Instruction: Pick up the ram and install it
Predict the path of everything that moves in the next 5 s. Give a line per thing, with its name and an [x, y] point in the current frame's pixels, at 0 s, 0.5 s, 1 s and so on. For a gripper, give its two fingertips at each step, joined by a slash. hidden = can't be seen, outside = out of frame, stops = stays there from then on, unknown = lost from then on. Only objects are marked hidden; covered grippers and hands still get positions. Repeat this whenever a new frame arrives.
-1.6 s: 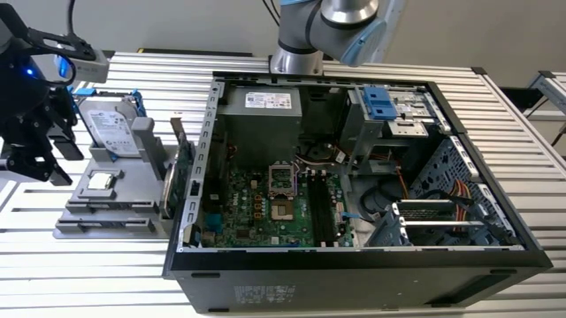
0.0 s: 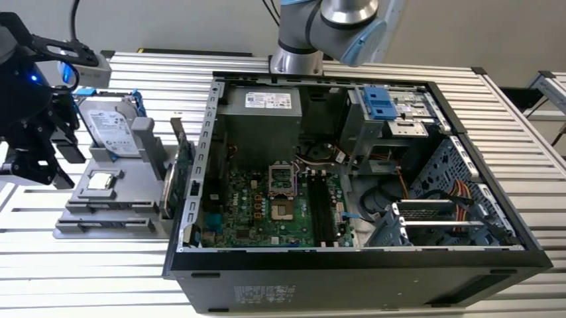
gripper: [78, 144]/[54, 197] [79, 145]/[55, 197] [79, 146]/[55, 198] [80, 147]/[56, 199] [81, 148]/[57, 200] [82, 150]/[59, 202] [83, 151]/[60, 203] [84, 154]/[62, 205] [86, 156]/[65, 207] [88, 158]/[67, 209] [90, 160]/[69, 211]

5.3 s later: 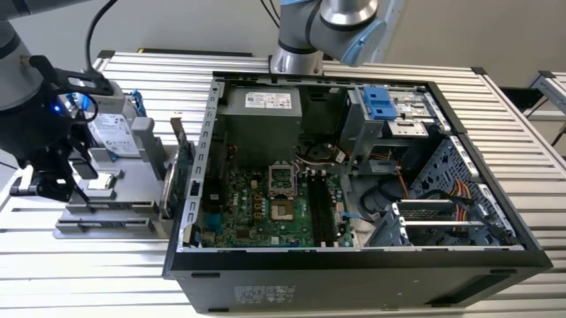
gripper: [91, 161]/[70, 212] [92, 163]/[72, 214] [93, 165]/[73, 215] [95, 167]/[75, 217] [96, 169]/[77, 219] [97, 171]/[78, 221] [98, 173]/[80, 223] [99, 175]/[81, 225] [101, 177]/[83, 227] stops

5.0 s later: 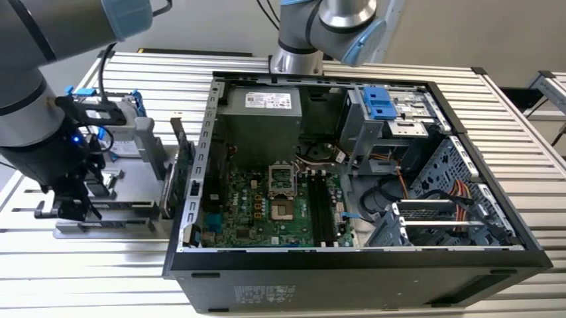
gripper: [103, 180]/[85, 230] [103, 182]/[86, 231] [104, 184]/[86, 233] [105, 186]/[87, 235] [105, 187]/[89, 236] [106, 189]/[90, 238] [107, 191]/[91, 240] [108, 192]/[92, 241] [109, 194]/[93, 243] stops

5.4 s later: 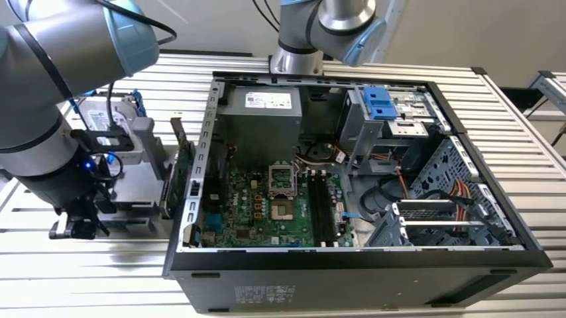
gripper: [110, 198]/[94, 247] [106, 225]/[106, 225] [106, 225]/[106, 225] [106, 225]/[106, 225] [106, 225]/[106, 225] [106, 225]/[106, 225] [106, 225]/[106, 225] [106, 225]/[106, 225] [106, 225]/[106, 225] [104, 222]/[104, 222] [102, 220]/[102, 220]

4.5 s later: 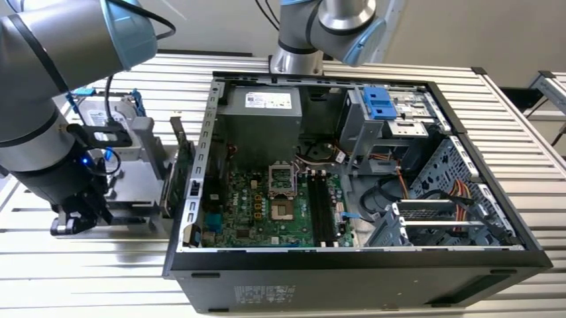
RAM stick: [103, 222] [101, 219] [99, 217] [97, 215] [96, 213] [94, 211] [93, 209] [91, 208] [90, 206] [89, 204] [88, 201]
gripper: [104, 222]/[104, 222] [102, 220]/[102, 220] [101, 218]/[101, 218] [99, 216]/[99, 216] [97, 214]/[97, 214] [96, 212]/[96, 212] [95, 210]/[95, 210] [93, 209]/[93, 209] [92, 207]/[92, 207] [90, 205]/[90, 205] [89, 203]/[89, 203]

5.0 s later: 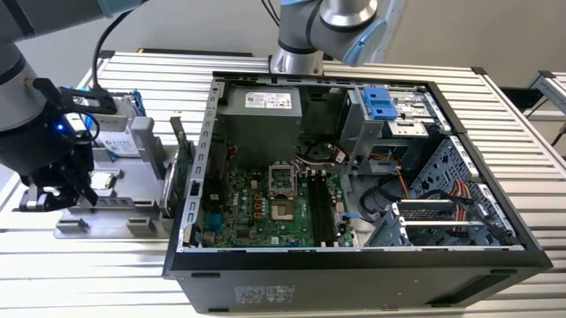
RAM stick: [88, 201] [86, 199] [85, 197] [84, 195] [82, 193] [80, 191] [79, 189] [77, 186] [75, 183] [73, 180] [71, 178]
gripper: [89, 203]/[89, 203] [87, 201]/[87, 201] [85, 198]/[85, 198] [83, 196]/[83, 196] [81, 194]/[81, 194] [80, 192]/[80, 192] [78, 189]/[78, 189] [76, 186]/[76, 186] [73, 183]/[73, 183] [71, 181]/[71, 181] [70, 178]/[70, 178]

